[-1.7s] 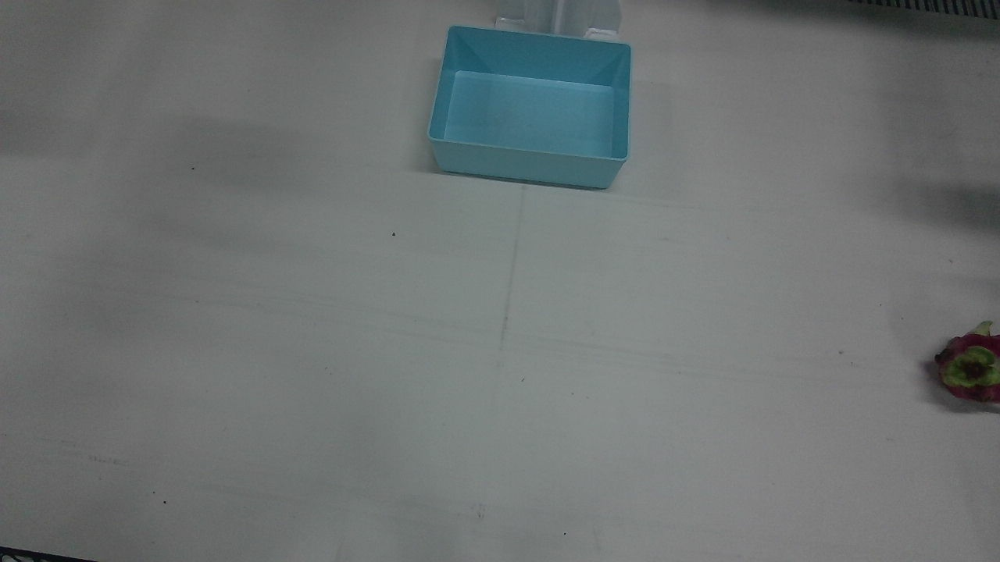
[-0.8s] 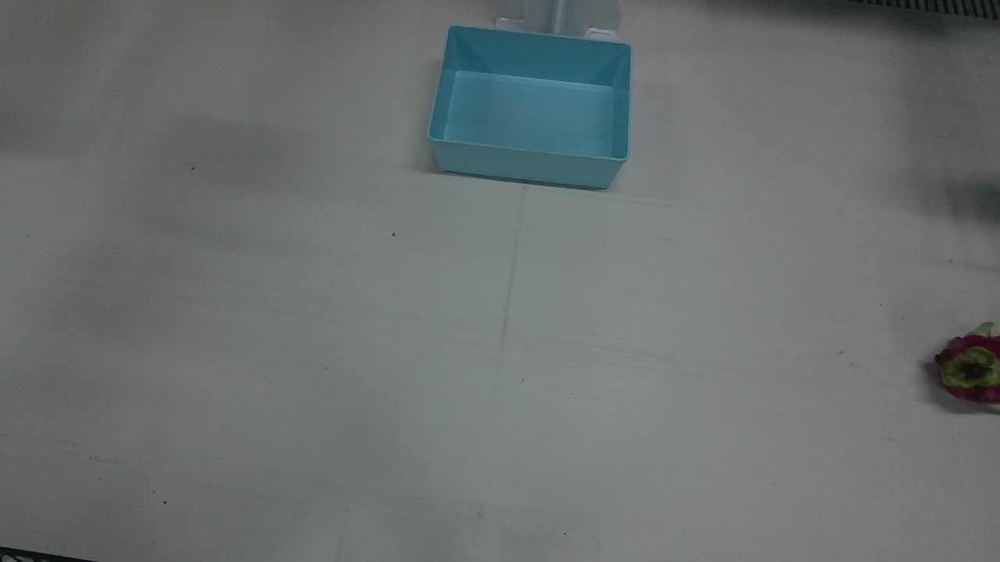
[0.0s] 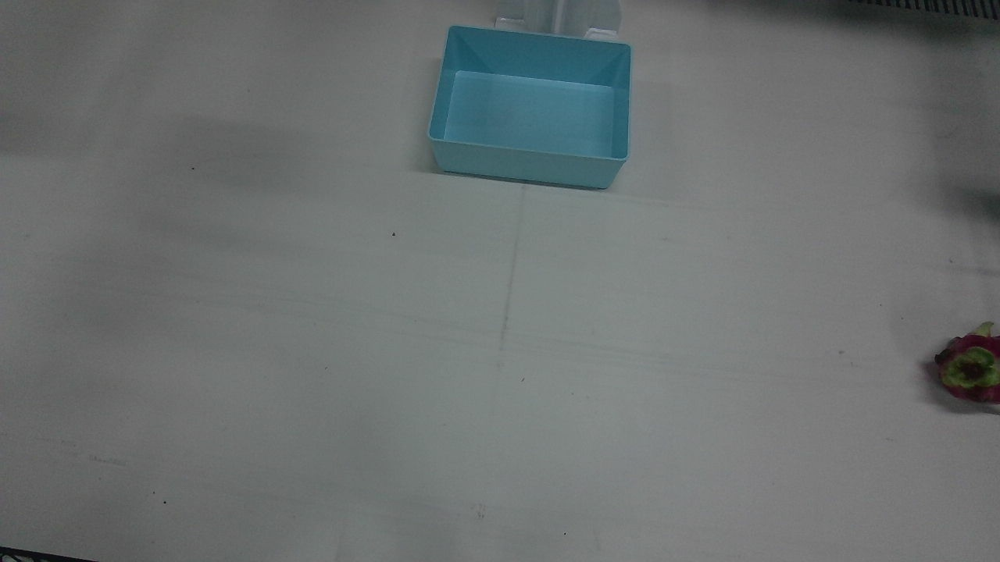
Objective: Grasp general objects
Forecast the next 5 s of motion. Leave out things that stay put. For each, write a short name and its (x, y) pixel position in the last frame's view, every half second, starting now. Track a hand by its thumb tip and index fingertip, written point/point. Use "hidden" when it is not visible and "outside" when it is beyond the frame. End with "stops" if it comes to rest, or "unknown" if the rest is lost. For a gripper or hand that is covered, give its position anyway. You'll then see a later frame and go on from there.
white five-fingered robot hand: outside outside outside outside (923, 316)/(998, 409) (957, 302)/(998, 391) (971, 301)/(998, 390) (969, 312)/(998, 403) (948, 308)/(998, 415) (935, 309)/(993, 416) (930, 315)/(982, 408)

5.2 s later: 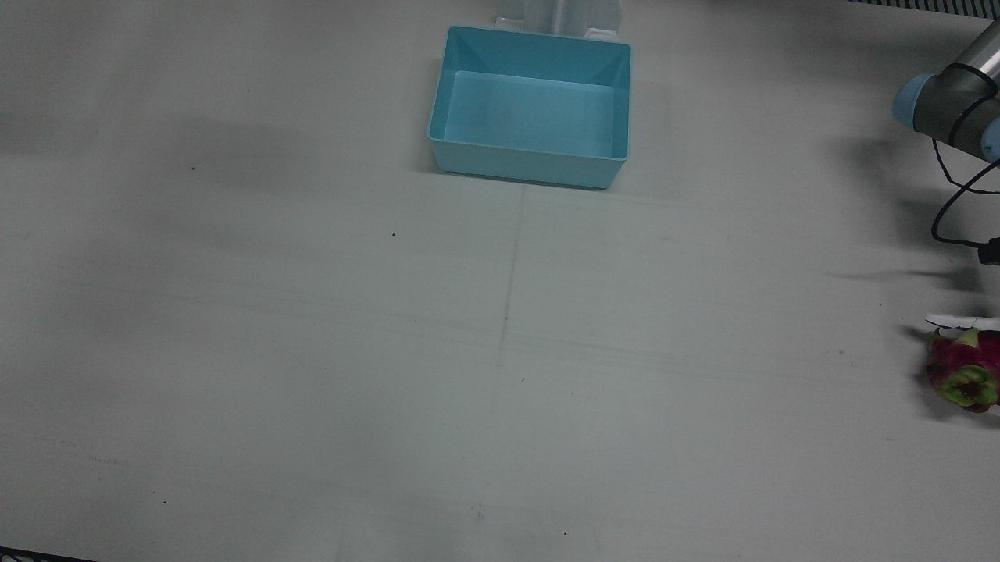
pink and green dragon fruit: (969, 370) (962, 357) (956, 345) (930, 314) (898, 278) (848, 194) (798, 109) (720, 60) (641, 14) (616, 2) (611, 2)
white five-fingered robot hand: (928, 318)/(977, 404) (928, 318)/(961, 389) (928, 317)/(946, 373) (918, 284)/(906, 342) (905, 242)/(859, 306) (864, 155)/(806, 218) (822, 67)/(753, 129) (743, 36)/(678, 76) (662, 8)/(602, 25) (639, 0)/(572, 12) (637, 0)/(559, 13)

